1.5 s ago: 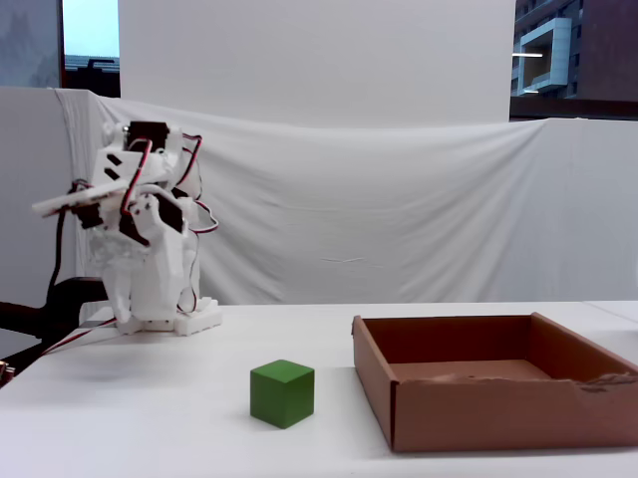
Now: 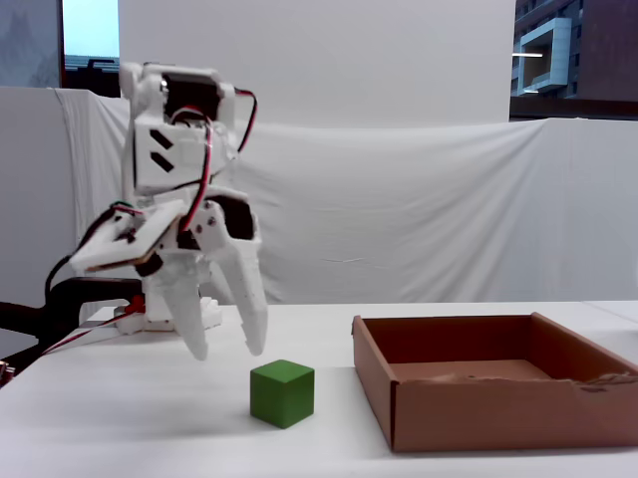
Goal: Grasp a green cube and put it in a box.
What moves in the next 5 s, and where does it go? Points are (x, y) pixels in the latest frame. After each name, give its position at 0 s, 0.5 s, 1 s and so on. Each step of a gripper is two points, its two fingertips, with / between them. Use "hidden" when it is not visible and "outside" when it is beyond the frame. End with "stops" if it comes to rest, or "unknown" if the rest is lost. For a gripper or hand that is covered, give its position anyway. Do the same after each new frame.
green cube: (282, 393) (283, 393) (284, 393) (284, 393) (284, 393) (284, 393) (284, 393) (279, 392) (273, 389) (316, 351) (359, 313)
white robot gripper: (201, 358)/(256, 354) (218, 363)/(279, 358) (235, 368)/(302, 363) (248, 374)/(321, 368) (249, 379)/(324, 374) (249, 384)/(326, 380) (248, 395)/(324, 392) (248, 396)/(308, 397) (246, 397)/(301, 399) (289, 358)/(343, 355) (332, 318)/(386, 311)

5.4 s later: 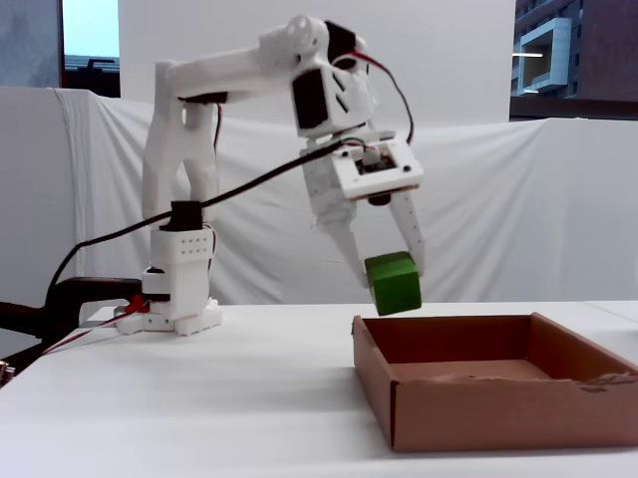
green cube: (393, 283) (404, 310) (419, 341) (427, 355) stops
white robot gripper: (367, 287)/(420, 276) (378, 311)/(428, 303) (388, 321)/(435, 315) (381, 303)/(431, 295) (227, 272)/(278, 259) (135, 314)/(169, 298) (104, 334)/(126, 322) (96, 339)/(113, 328) stops

